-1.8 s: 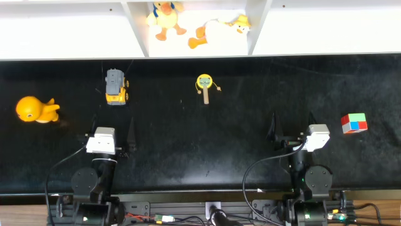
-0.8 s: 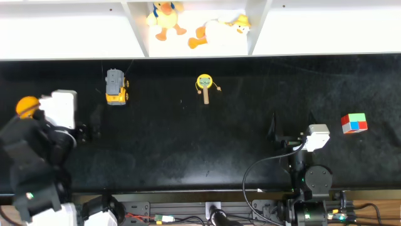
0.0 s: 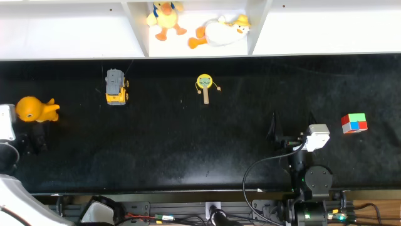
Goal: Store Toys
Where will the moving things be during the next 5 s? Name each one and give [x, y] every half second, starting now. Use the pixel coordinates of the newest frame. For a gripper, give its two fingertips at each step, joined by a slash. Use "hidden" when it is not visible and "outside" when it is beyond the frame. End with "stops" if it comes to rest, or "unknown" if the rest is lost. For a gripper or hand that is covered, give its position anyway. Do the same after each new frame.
orange dinosaur toy: [36, 110] [36, 110] [36, 110] [35, 109] [31, 95] [27, 78] [26, 57] [24, 35] [26, 33] [28, 32] [31, 31]
robot's left gripper: [11, 126]/[47, 122] [9, 119]/[42, 116] [14, 114]/[44, 111] [24, 111]/[31, 110] [6, 104]/[11, 102] [13, 83]/[18, 80] [16, 59]/[20, 57] [14, 42]/[18, 40] [19, 46]/[25, 43] [19, 40]/[25, 38] [22, 35]/[29, 32]

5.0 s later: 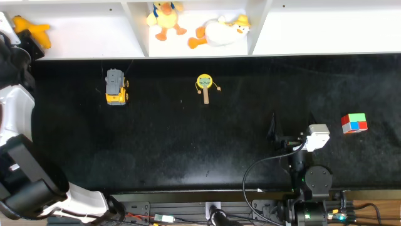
yellow and grey toy truck: [117, 87] [117, 87] [117, 87] [117, 87] [117, 87] [117, 87] [117, 87] [112, 82] [107, 75] [104, 60] [106, 41]
robot's left gripper: [22, 35]/[29, 32] [16, 36]/[34, 29] [7, 34]/[38, 22] [14, 64]/[48, 52] [77, 114]/[109, 108] [93, 107]/[124, 102] [96, 89]/[126, 85] [107, 88]/[120, 86] [97, 87]/[111, 85] [95, 66]/[110, 64] [97, 41]/[111, 39]

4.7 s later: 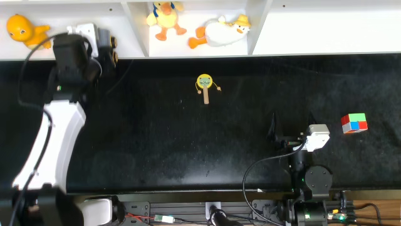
yellow and grey toy truck: [104, 48] [107, 36] stops
robot's left gripper: [95, 50]/[109, 48] [99, 39]/[112, 37] [92, 43]/[122, 40] [80, 88]/[116, 87] [92, 115]/[126, 117] stops
robot's right gripper: [274, 113]/[307, 112] [274, 113]/[307, 112] [274, 113]/[307, 112] [274, 113]/[307, 112] [274, 113]/[307, 112] [274, 113]/[307, 112] [276, 112]/[309, 112] [251, 122]/[285, 119] [200, 111]/[231, 105] [191, 105]/[220, 106] [195, 103]/[222, 104]

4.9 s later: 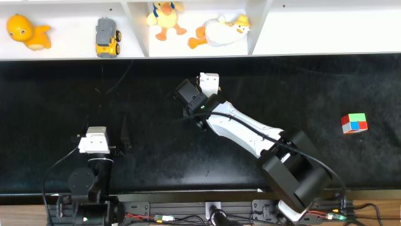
yellow rattle drum: [206, 87] [206, 87] hidden hidden [288, 55] [278, 37] [274, 30] stops
robot's right gripper: [194, 103]/[221, 104] [193, 99]/[219, 100] [205, 100]/[207, 100] [242, 102]/[245, 103] [283, 64]/[287, 64] [274, 43]/[277, 43] [261, 40]/[289, 37] [273, 83]/[305, 80] [276, 114]/[309, 111] [328, 117]/[365, 112] [343, 135]/[375, 129]

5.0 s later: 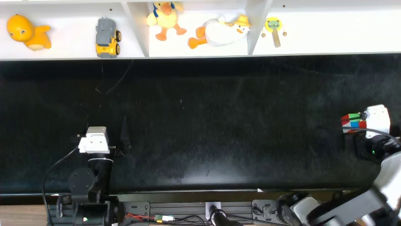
multicoloured puzzle cube: [354, 123] [354, 123] [354, 123] [352, 108] [349, 72] [346, 36] stops
robot's right gripper: [343, 135]/[375, 129] [337, 126]/[366, 125] [344, 122]/[363, 122] [341, 116]/[357, 116] [357, 53]/[377, 48] [339, 35]/[356, 33] [332, 33]/[362, 32] [326, 69]/[361, 69] [266, 93]/[299, 89] [273, 104]/[306, 104] [274, 112]/[307, 112]

